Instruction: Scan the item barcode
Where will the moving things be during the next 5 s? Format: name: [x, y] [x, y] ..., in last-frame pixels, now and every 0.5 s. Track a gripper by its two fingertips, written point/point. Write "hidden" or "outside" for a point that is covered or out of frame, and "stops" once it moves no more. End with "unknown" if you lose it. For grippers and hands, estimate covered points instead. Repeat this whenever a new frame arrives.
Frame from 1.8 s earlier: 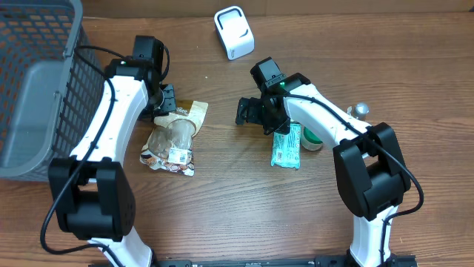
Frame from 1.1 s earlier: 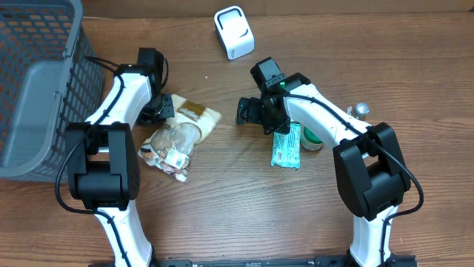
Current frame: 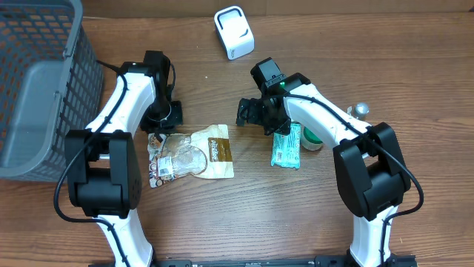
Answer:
beige and brown snack pouch: [191, 155] [191, 155] [191, 155] [191, 155] [194, 154] [203, 153] [210, 155] [210, 155] [210, 154] [206, 156] [200, 156]
robot's left gripper: [170, 133]/[172, 133] [159, 140]/[161, 139] [179, 140]/[179, 140] [164, 140]/[164, 140] [160, 152]/[160, 152] [175, 150]/[175, 149] [180, 149]/[180, 149] stops
robot's right gripper: [240, 122]/[271, 130] [240, 122]/[271, 130] [242, 126]/[273, 134] [242, 126]/[274, 134] [242, 127]/[274, 134] [242, 127]/[274, 134] [231, 132]/[261, 139] [219, 129]/[248, 135] [210, 131]/[239, 135] [207, 134]/[236, 140] [199, 136]/[217, 142]

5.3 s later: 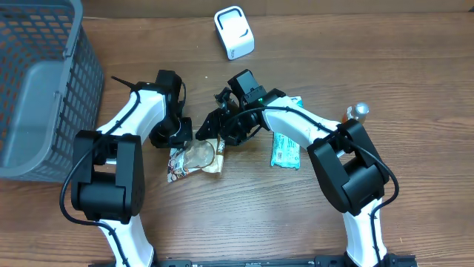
beige and brown snack pouch: [196, 156] [197, 156] [198, 155] [200, 154] [202, 154] [210, 152] [213, 151] stops
robot's left gripper: [181, 147]/[181, 147] [181, 147]/[181, 147] [181, 147]/[182, 147] [163, 120]/[166, 120] [129, 112]/[148, 109] [109, 119]/[146, 111] stops
robot's right gripper: [199, 138]/[212, 143] [201, 138]/[212, 142] [208, 142]/[214, 143] [210, 143]/[215, 144] [211, 144]/[217, 145] [224, 142]/[229, 143] stops

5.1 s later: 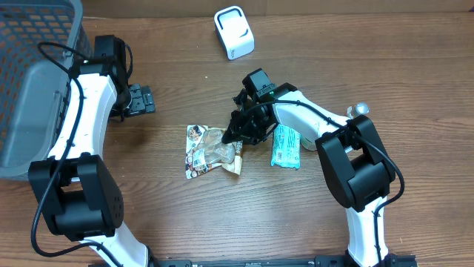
beige and brown snack pouch: [214, 151] [212, 152] [215, 157] [218, 162] [223, 164] [228, 164] stops
robot's right gripper: [227, 141]/[231, 142] [224, 142]/[228, 143] [221, 145]/[224, 145] [227, 146]/[230, 146] [236, 148]/[239, 149] [238, 148]/[241, 148] [238, 148]/[241, 148] [239, 147]/[242, 147] [238, 146]/[242, 146] [239, 146]/[242, 146] [234, 148]/[237, 148]

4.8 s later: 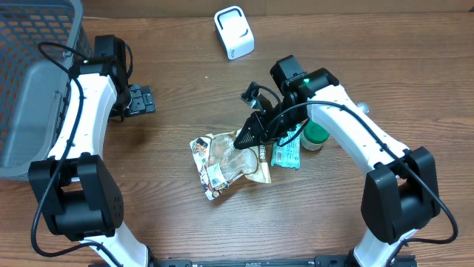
beige and brown snack pouch: [228, 160] [225, 162] [222, 164] [221, 165] [223, 163] [226, 160] [228, 158] [225, 145] [215, 92] [223, 21] hidden
robot's right gripper: [238, 146]/[241, 145] [229, 150]/[232, 150] [230, 150]/[233, 149] [230, 150]/[233, 149] [230, 150]/[233, 149] [235, 146]/[239, 145] [236, 145]/[240, 144] [234, 141]/[238, 140] [222, 85]/[227, 83] [232, 17]/[237, 14] outside

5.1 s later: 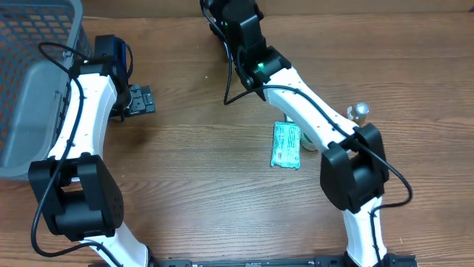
beige and brown snack pouch: hidden [242, 20] [236, 24] [224, 28] [224, 46] [236, 97] [244, 133] [240, 136] stops
robot's right gripper: outside [237, 8]/[241, 5] [229, 24]/[233, 21] [220, 29]/[224, 26] [228, 43]/[232, 41] [241, 102]/[245, 102] [240, 114]/[269, 112] [254, 105]/[288, 103] stops

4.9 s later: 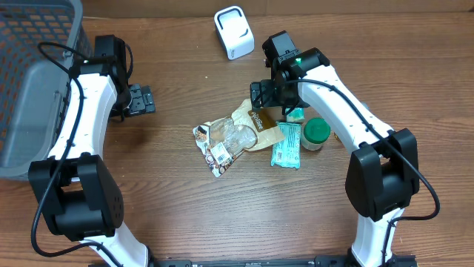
robot's right gripper: [255, 104]/[289, 103] [257, 98]/[291, 97] [271, 74]/[313, 72] [320, 86]/[370, 83] [327, 127]/[373, 122] [327, 167]/[366, 158] [329, 184]/[364, 172] [326, 179]/[361, 168] [347, 156]/[385, 138] [346, 167]/[389, 144] [323, 153]/[359, 142]

